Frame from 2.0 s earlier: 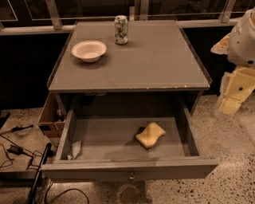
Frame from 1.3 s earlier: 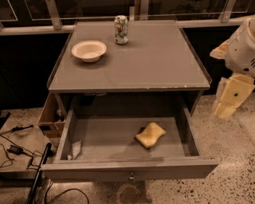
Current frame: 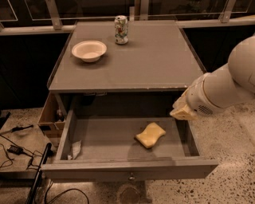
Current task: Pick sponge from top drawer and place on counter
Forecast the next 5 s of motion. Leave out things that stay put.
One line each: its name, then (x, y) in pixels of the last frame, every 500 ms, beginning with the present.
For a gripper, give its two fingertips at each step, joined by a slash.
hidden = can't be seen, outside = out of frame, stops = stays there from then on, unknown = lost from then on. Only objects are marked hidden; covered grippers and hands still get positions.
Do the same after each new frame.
robot gripper: (171, 114)/(173, 106) (172, 114)/(174, 109) (168, 121)/(171, 115) (160, 130)/(166, 120) (151, 138)/(163, 117) (141, 147)/(160, 114) (136, 152)/(161, 112) (135, 151)/(160, 115) (136, 151)/(161, 117) (137, 152)/(162, 120) (139, 153)/(163, 123)

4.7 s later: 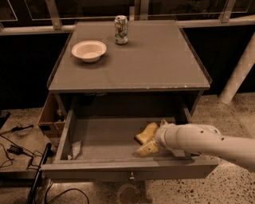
yellow sponge: (151, 135) (151, 135) (149, 136) (146, 137) (147, 135) (151, 129) (158, 116) (158, 116) (154, 101) (150, 81) (144, 71)
robot gripper: (137, 153)/(163, 121) (140, 153)/(163, 124) (141, 151)/(160, 127) (142, 150)/(157, 129) (144, 149)/(157, 127) (148, 144)/(159, 120) (157, 131)/(165, 105) (156, 131)/(165, 105) (154, 117)/(162, 90) (150, 97)/(158, 70) (145, 87)/(151, 60)

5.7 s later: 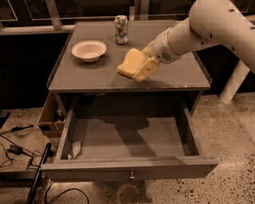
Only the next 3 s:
yellow sponge: (134, 65) (131, 66) (130, 67) (130, 69) (129, 70) (129, 69) (128, 62)
robot gripper: (135, 79)/(141, 54) (132, 80)/(138, 56) (130, 80)/(136, 57) (130, 81)/(136, 59) (129, 81)/(136, 60) (129, 81)/(135, 60) (127, 74)/(134, 55)

